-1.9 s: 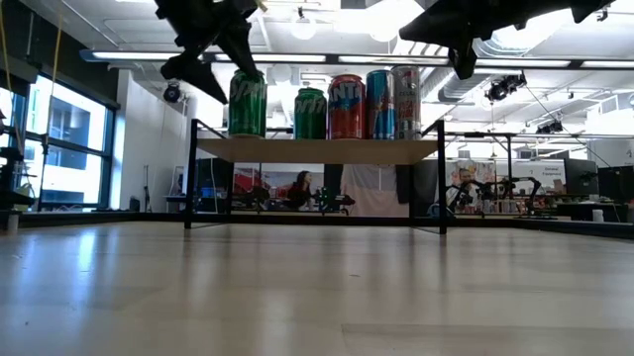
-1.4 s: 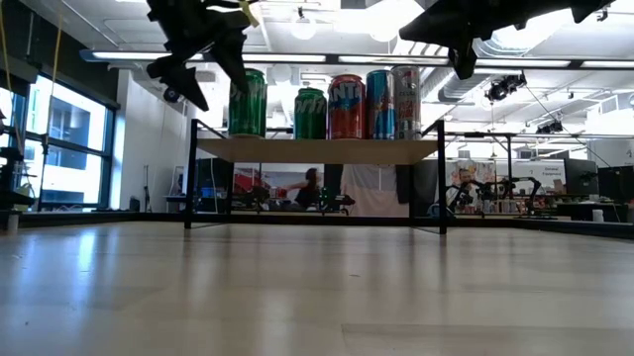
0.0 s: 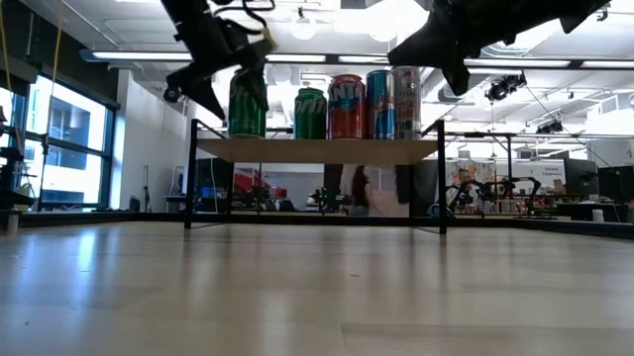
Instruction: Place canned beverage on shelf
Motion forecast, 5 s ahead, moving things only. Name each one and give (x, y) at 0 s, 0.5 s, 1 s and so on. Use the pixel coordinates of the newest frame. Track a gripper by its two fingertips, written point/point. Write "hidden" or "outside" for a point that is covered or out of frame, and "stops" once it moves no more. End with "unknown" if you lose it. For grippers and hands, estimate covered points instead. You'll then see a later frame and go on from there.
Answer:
green Sprite can: (248, 104) (249, 104) (250, 104) (268, 91) (289, 77) (287, 91) (290, 99) (291, 103) stops
robot's left gripper: (226, 118)/(262, 109) (230, 123)/(269, 115) (236, 115)/(273, 107) (245, 112)/(269, 107) (286, 88)/(299, 76) (288, 100)/(299, 90) (289, 106)/(299, 97) (288, 114)/(299, 106) (289, 118)/(304, 107) (284, 111)/(304, 95) (275, 80)/(293, 60)

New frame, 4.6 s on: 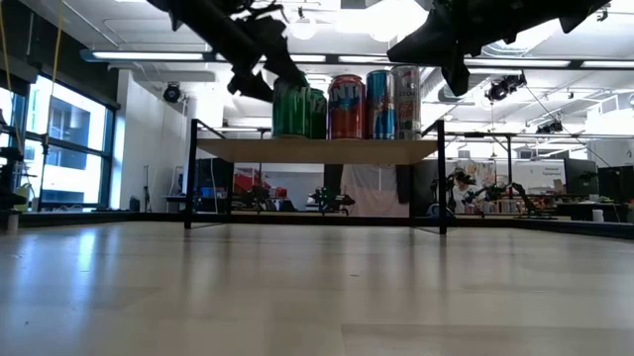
green Sprite can: (291, 104) (291, 104) (291, 104) (291, 104) (291, 104) (291, 104) (291, 104) (289, 104) (301, 103) (308, 103) (307, 105)
robot's left gripper: (283, 105)/(302, 88) (274, 74)/(291, 53) (263, 59)/(286, 30) (251, 85)/(287, 70) (266, 118)/(305, 106) (265, 107)/(304, 95) (274, 123)/(314, 110) (275, 124)/(304, 115) (287, 122)/(312, 115) (302, 119)/(323, 112) (300, 122)/(320, 115)

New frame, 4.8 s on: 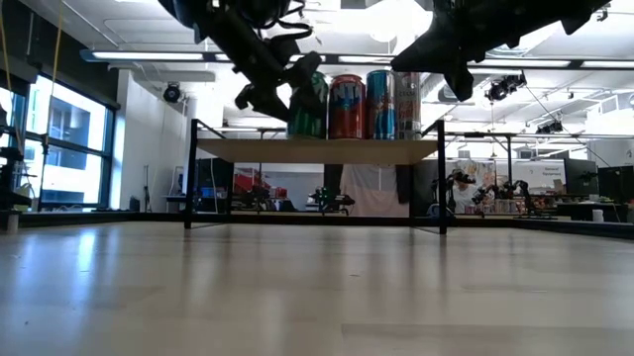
robot's left gripper: (296, 122)/(317, 116) (299, 123)/(319, 115) (299, 123)/(319, 115) (299, 123)/(318, 116) (296, 122)/(322, 113) (284, 93)/(305, 73) outside outside outside outside outside
robot's right gripper: (392, 68)/(392, 68) (392, 69)/(392, 69) (392, 69)/(392, 69) (392, 69)/(392, 69) (392, 69)/(392, 69) (392, 69)/(392, 69) (380, 17)/(380, 17) outside outside stops

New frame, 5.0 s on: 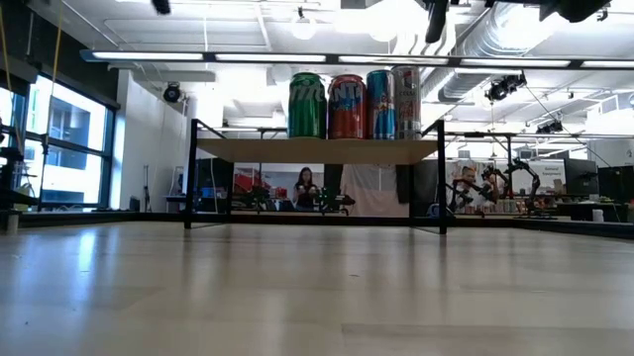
robot's left gripper: outside outside (159, 12)/(159, 11) (165, 30)/(165, 30) (167, 38)/(167, 38) (168, 43)/(168, 43) (169, 52)/(169, 51) (167, 81)/(167, 81) stops
robot's right gripper: outside outside outside outside outside (494, 10)/(494, 10) (496, 68)/(496, 68) (499, 96)/(499, 96) (500, 84)/(500, 84) stops

